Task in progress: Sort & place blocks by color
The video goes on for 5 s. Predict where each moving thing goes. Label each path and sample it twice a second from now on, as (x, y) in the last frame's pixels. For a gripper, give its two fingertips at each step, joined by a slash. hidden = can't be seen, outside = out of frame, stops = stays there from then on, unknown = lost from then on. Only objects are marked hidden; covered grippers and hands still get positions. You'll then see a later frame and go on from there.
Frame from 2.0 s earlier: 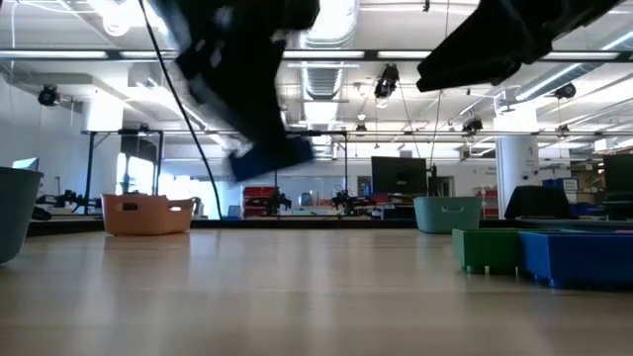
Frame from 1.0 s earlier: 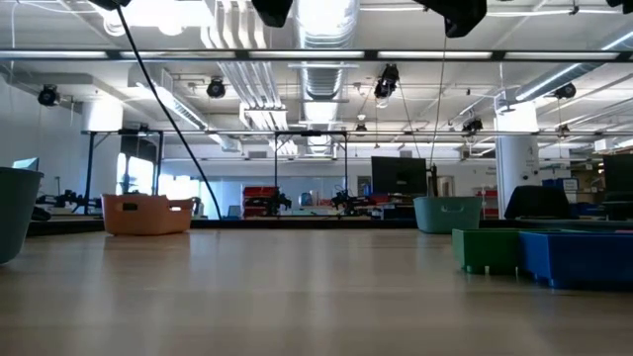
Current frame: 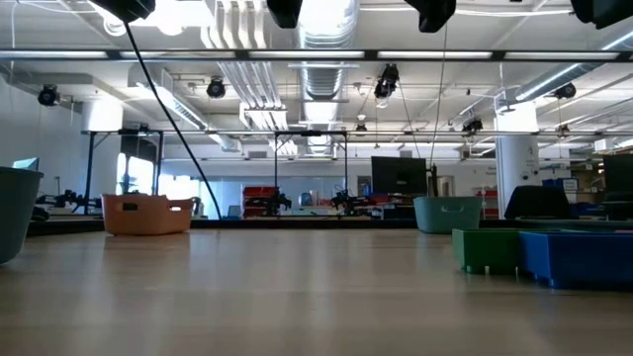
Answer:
blue toy block: hidden hidden hidden (423, 155) (429, 172) hidden hidden hidden hidden hidden hidden
green toy block: (497, 251) (497, 251) (497, 251) (497, 251) (497, 251) (497, 251) (497, 251) (497, 251) (496, 251) (491, 246) (479, 234)
robot's left gripper: outside outside outside outside (299, 4)/outside (299, 11)/outside (292, 32)/(298, 11) (301, 45)/(307, 25) (307, 54)/(315, 35) stops
robot's right gripper: outside outside (363, 0)/(362, 13) (418, 168)/(428, 165) (436, 186)/(447, 185) (430, 187)/(450, 187) (402, 126)/(419, 133) (456, 107)/(452, 127) (486, 194)/(469, 201) (467, 208)/(457, 196) (502, 216)/(482, 208)

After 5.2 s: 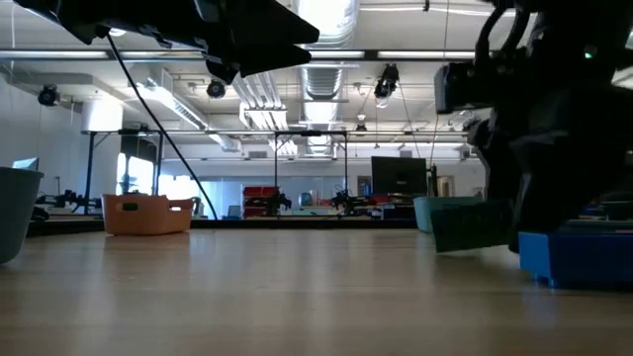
green toy block: (474, 227) (462, 236) (456, 239) (455, 238) (455, 238) (448, 225) (402, 104) hidden hidden hidden (364, 2)
robot's left gripper: (307, 55)/(314, 36) (307, 55)/(314, 36) (307, 55)/(314, 36) (307, 55)/(314, 36) (307, 55)/(314, 36) (307, 55)/(314, 36) (317, 7)/outside outside outside outside outside
robot's right gripper: (514, 249)/(489, 232) (502, 252)/(485, 237) (481, 208)/(479, 197) (443, 206)/(460, 205) (455, 238)/(471, 233) (456, 239)/(462, 236) (396, 121)/(399, 127) outside outside outside outside

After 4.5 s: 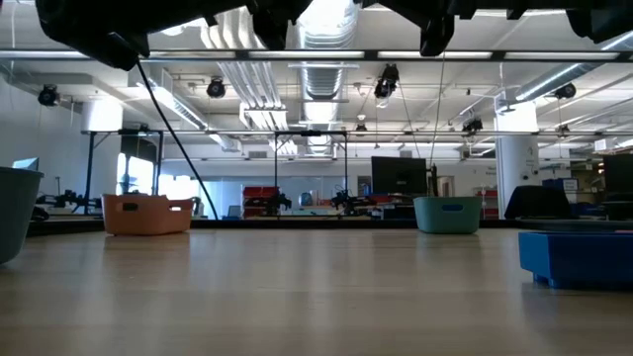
green toy block: hidden (364, 2) (362, 5) (296, 84) (170, 165) hidden hidden hidden hidden hidden hidden
robot's left gripper: outside outside outside (306, 62)/(314, 57) (176, 154)/(187, 158) (163, 162)/(179, 168) (178, 156)/(193, 163) (219, 116)/(232, 117) (238, 93)/(250, 90) stops
robot's right gripper: outside outside outside/(352, 1) (380, 26)/(391, 57) (394, 48)/(406, 74) (394, 51)/(406, 77) (408, 41)/(411, 87) (479, 93)/(482, 131) (627, 142)/(546, 157) outside/(579, 226) (625, 275)/(577, 253)

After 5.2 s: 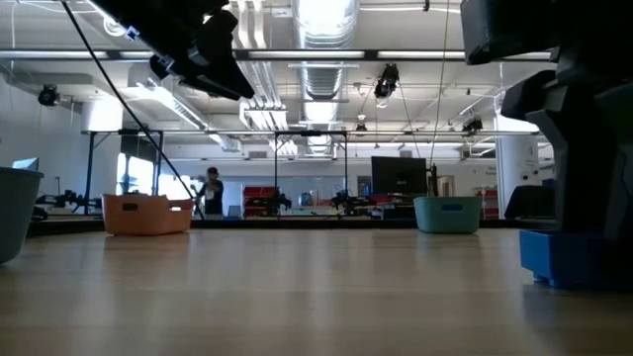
blue toy block: (582, 259) (449, 127) (451, 160) (441, 184) (442, 196) hidden hidden hidden hidden hidden hidden
robot's right gripper: (614, 267)/(579, 252) (442, 131)/(439, 131) (445, 164)/(449, 159) (434, 183)/(440, 179) (433, 186)/(441, 180) (427, 179)/(435, 174) (410, 126)/(422, 133) (569, 52)/(594, 77) outside outside outside

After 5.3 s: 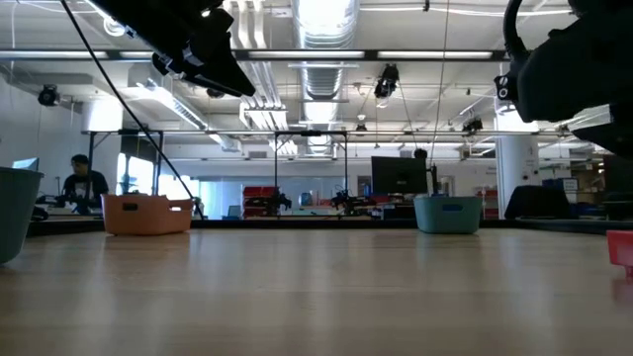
red toy block: (624, 251) (584, 214) (486, 108) (408, 23) hidden hidden hidden hidden hidden hidden hidden
robot's left gripper: (240, 91)/(250, 90) (246, 80)/(257, 77) (259, 21)/(269, 7) outside outside outside outside outside outside outside outside
robot's right gripper: outside outside (449, 83)/(457, 86) (419, 37)/(422, 37) outside outside outside outside outside outside outside

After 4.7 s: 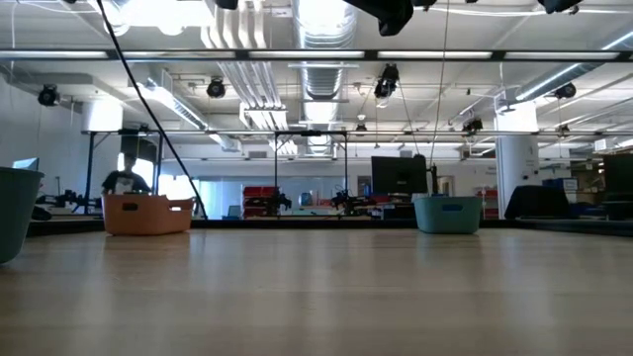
robot's left gripper: outside (217, 69)/(220, 55) outside outside outside (253, 32)/(249, 29) (190, 44)/(189, 44) (149, 48)/(149, 48) (133, 57)/(133, 57) (135, 63)/(135, 63) (137, 72)/(137, 72)
robot's right gripper: outside outside/(371, 14) outside/(373, 25) outside/(373, 24) outside/(363, 8) (357, 20)/(350, 33) (410, 55)/(404, 64) (465, 46)/(455, 57) (487, 49)/(477, 58) (498, 54)/(491, 59) (494, 63)/(489, 68)

